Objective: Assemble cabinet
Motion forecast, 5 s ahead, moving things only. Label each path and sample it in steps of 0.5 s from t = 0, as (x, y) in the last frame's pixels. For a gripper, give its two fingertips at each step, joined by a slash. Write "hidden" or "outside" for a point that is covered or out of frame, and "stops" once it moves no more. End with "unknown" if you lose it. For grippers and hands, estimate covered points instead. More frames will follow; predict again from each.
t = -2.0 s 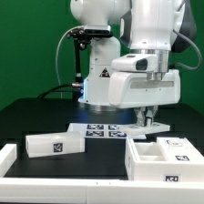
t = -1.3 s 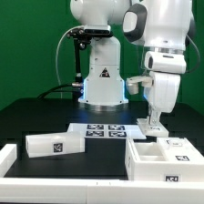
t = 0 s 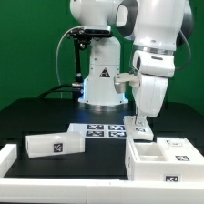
white cabinet door: (138, 127) (138, 128) (139, 129) (139, 130) (138, 130) (134, 129) (127, 129) (122, 129) stops
white cabinet body: (166, 161) (166, 161) (166, 161) (165, 161) (165, 161) (164, 161) (161, 160) (159, 159) stops
gripper: (140, 124)/(139, 123) (139, 124)/(139, 123) (140, 125)/(140, 124) (140, 126)/(140, 125) (139, 126)/(139, 125) (138, 126)/(138, 125) (125, 125)/(125, 124) (122, 125)/(121, 124) (122, 125)/(122, 124) (122, 124)/(122, 123) (121, 124)/(120, 123)

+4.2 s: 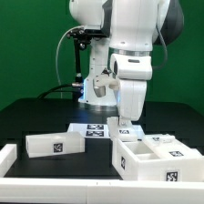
white cabinet door: (122, 129) (121, 129) (121, 128) (119, 128) (117, 128) (120, 128) (124, 128) (123, 129) (118, 129) (116, 129) (114, 128)
gripper: (122, 125)/(121, 124) (121, 123)/(120, 122) (120, 124)/(120, 123) (119, 124)/(118, 123) (117, 124)/(116, 123) (120, 124)/(119, 123) (124, 124)/(123, 123) (125, 125)/(124, 124) (121, 125)/(120, 124) (116, 124)/(115, 123) (114, 125)/(113, 123)

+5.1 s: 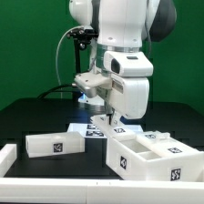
white cabinet door: (113, 128) (122, 133) (128, 135) (135, 138) (142, 140) (140, 139) (136, 140) (137, 139) (137, 135) (130, 137) (129, 137)
white cabinet body: (157, 157) (159, 158) (160, 159) (162, 160) (164, 161) (163, 161) (158, 161) (159, 161) (159, 159) (151, 159) (150, 160)
gripper: (113, 124)/(111, 123) (120, 129)/(119, 127) (122, 131)/(121, 130) (131, 134)/(130, 133) (141, 137)/(141, 135) (141, 136)/(141, 134) (136, 136)/(136, 135) (137, 134)/(137, 132) (137, 131)/(136, 129) (129, 133)/(129, 131) (128, 134)/(127, 132)

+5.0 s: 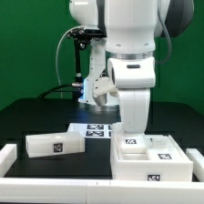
white cabinet door: (129, 137) (129, 142) (128, 147) (133, 149) (148, 151) (152, 151) stops
white cabinet body: (150, 160) (148, 161) (146, 161) (150, 161) (165, 161) (169, 162) stops
gripper: (128, 134)/(127, 132) (129, 138)/(129, 137) (128, 142)/(128, 141) (131, 146)/(131, 145) (152, 148)/(151, 146) (153, 151)/(151, 144) (154, 144)/(151, 128) (150, 140)/(151, 123) (143, 133)/(153, 120) (133, 132)/(158, 119) (137, 130)/(175, 125)

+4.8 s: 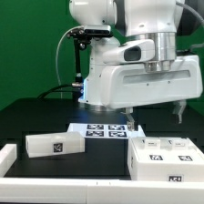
white cabinet door: (152, 151) (152, 151) (152, 151) (152, 151) (152, 151) (152, 151) (152, 151) (151, 150) (152, 141) (154, 135) (154, 134)
white cabinet body: (169, 162) (169, 162) (169, 162) (169, 162) (169, 162) (169, 162) (169, 162) (168, 161) (166, 153) (167, 147) (168, 146)
gripper: (136, 130)/(172, 124) (136, 130)/(176, 126) (134, 134)/(173, 131) (132, 134)/(170, 132) (133, 147)/(171, 145) (137, 153)/(175, 151) (139, 153)/(171, 152) (150, 153)/(160, 152) (154, 128)/(165, 128) (153, 126)/(164, 125) (156, 118)/(167, 117)

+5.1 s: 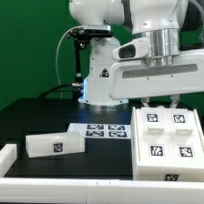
white cabinet door: (154, 134) (152, 132) (151, 131) (154, 133) (155, 137) (156, 138) (156, 140) (158, 146) (159, 150) (159, 153) (159, 153)
white cabinet body: (168, 146) (166, 140) (164, 136) (167, 136) (168, 139) (168, 140) (168, 141) (171, 146) (171, 148) (171, 150) (171, 150)
gripper: (155, 118)/(166, 117) (154, 108)/(165, 107) (153, 100)/(164, 99) (156, 100)/(167, 99) (157, 104)/(169, 102) (157, 100)/(170, 99) (157, 103)/(170, 101) (162, 104)/(175, 103) (168, 109)/(183, 108) (156, 108)/(198, 104) (152, 84)/(202, 82)

